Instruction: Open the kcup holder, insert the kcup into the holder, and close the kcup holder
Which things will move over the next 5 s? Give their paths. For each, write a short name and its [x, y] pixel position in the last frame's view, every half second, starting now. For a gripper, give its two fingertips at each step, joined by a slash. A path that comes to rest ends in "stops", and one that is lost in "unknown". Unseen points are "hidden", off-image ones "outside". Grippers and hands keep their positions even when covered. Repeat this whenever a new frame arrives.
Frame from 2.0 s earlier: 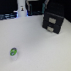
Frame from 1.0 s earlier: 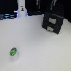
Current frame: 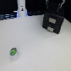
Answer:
black k-cup holder drawer with silver handle: [53, 19] [53, 19] [53, 19] [53, 19] [53, 19] [53, 19] [53, 20] [53, 22] [52, 24] [52, 26] [51, 28]
robot gripper: [47, 8]/[57, 11] [49, 12]/[58, 16] [49, 17]/[58, 20] [49, 20]/[57, 24] [48, 21]/[56, 24] [49, 21]/[56, 24] [48, 23]/[55, 26] [47, 27]/[54, 30] [46, 30]/[54, 34] [44, 34]/[53, 39] [42, 37]/[52, 43]

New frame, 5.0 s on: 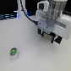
robot gripper: [42, 37]/[52, 43] [39, 36]/[51, 46] [32, 38]/[40, 49] [25, 39]/[29, 52] [18, 40]/[17, 55] [18, 44]/[16, 61] [17, 47]/[15, 65] [16, 46]/[15, 63] [16, 45]/[14, 62] [15, 47]/[13, 63] [15, 51]/[13, 62]

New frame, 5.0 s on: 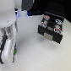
white k-cup with green lid: [14, 54] [14, 53] [19, 39] [27, 25] [37, 14] [46, 9] [52, 8] [55, 10] [56, 13] [55, 16] [54, 19]
robot gripper: [15, 51]/[13, 62] [15, 48]/[13, 59] [19, 35]/[19, 44] [26, 22]/[29, 30] [36, 11]/[40, 16] [43, 7]/[49, 11] [48, 7]/[55, 10] [51, 9]/[58, 12] [52, 12]/[59, 15] [51, 15]/[58, 18] [50, 18]/[57, 21]

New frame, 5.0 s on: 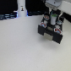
white k-cup with green lid: [54, 19] [53, 18] [52, 19] [52, 22] [52, 19] [52, 22] [52, 24] [51, 25] stops
robot gripper: [50, 18]/[57, 21] [49, 17]/[56, 20] [49, 18]/[55, 21] [49, 20]/[55, 23] [49, 18]/[55, 21] [48, 19]/[56, 23] [48, 20]/[57, 24] [47, 19]/[58, 23] [48, 16]/[60, 20] [45, 19]/[59, 23] [43, 24]/[57, 29]

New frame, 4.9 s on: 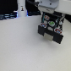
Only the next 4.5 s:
black k-cup holder drawer with silver handle: [51, 28] [51, 28] [51, 28] [51, 27] [52, 27] [52, 25] [52, 23] [53, 22] [53, 20] [53, 19]
robot gripper: [43, 23]/[57, 28] [42, 29]/[56, 35] [43, 32]/[56, 37] [44, 35]/[56, 39] [44, 36]/[57, 39] [46, 35]/[58, 37] [50, 33]/[60, 34] [53, 30]/[63, 29] [56, 27]/[65, 25] [59, 23]/[66, 22]

